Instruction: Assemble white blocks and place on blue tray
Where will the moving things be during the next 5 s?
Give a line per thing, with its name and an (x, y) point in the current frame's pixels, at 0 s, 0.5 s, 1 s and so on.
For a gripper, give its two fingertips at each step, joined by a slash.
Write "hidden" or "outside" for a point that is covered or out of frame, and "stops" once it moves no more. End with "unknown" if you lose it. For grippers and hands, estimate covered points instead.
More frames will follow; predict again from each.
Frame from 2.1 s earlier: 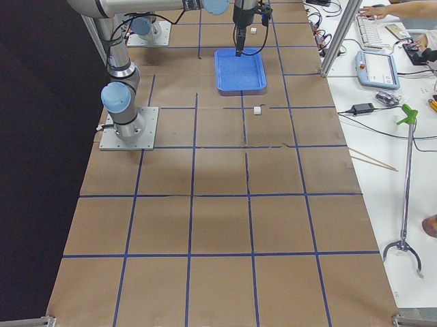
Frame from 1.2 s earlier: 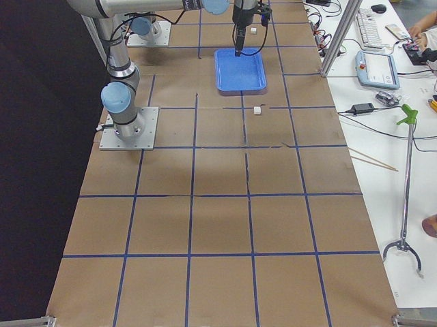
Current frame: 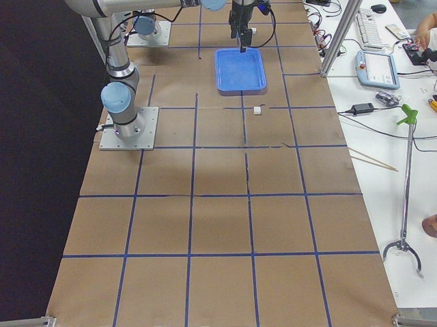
white block: (253, 31) (253, 31) (253, 31) (253, 31) (253, 31) (253, 29) (253, 26) (248, 37) (242, 53) (237, 63) (234, 67)
robot's left gripper: (250, 1)/(239, 5) (257, 9)/(243, 10) (262, 20)/(248, 19) (265, 28)/(251, 26) (259, 32)/(247, 30) (256, 33)/(248, 32) (254, 29)/(249, 29) (252, 39)/(247, 38) (245, 54)/(239, 54) (240, 65)/(234, 65) (237, 69)/(231, 69)
robot's right gripper: (234, 39)/(242, 52) (235, 46)/(254, 53) (249, 62)/(270, 61) (256, 78)/(276, 76) (259, 88)/(278, 87) (260, 99)/(277, 99) (255, 107)/(272, 108) (251, 111)/(267, 111) (248, 112)/(265, 113) (248, 113)/(264, 113) (253, 113)/(263, 113)

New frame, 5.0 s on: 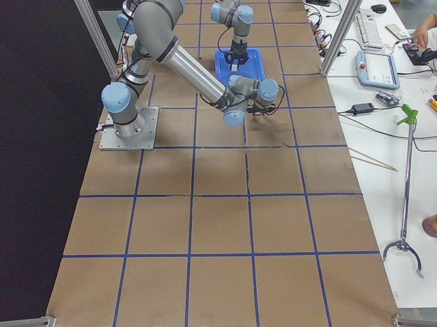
white block: (257, 110) (260, 111) (262, 108) (262, 97) (263, 85) (257, 81) (249, 78) (242, 75) (238, 74) stops
robot's left gripper: (237, 70)/(231, 69) (237, 71)/(230, 70) (241, 69)/(229, 68) (246, 50)/(233, 51) (241, 16)/(229, 19) outside outside outside stops
robot's right gripper: (254, 113)/(263, 113) (257, 113)/(263, 113) (261, 110)/(268, 110) (266, 103)/(273, 103) (261, 88)/(268, 89) (252, 70)/(258, 71) (243, 70)/(249, 71) (238, 75)/(244, 75) (233, 77)/(239, 77) stops

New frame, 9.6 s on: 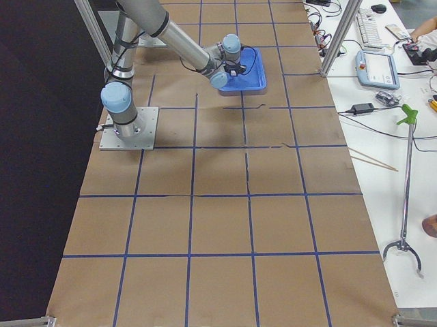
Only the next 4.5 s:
robot's right gripper: (231, 75)/(236, 75) (231, 75)/(237, 75) (231, 75)/(237, 75) (231, 75)/(237, 75) (230, 75)/(237, 75) (229, 74)/(239, 75) (232, 67)/(248, 69) (238, 60)/(254, 66) (241, 53)/(254, 64) (235, 48)/(241, 60)

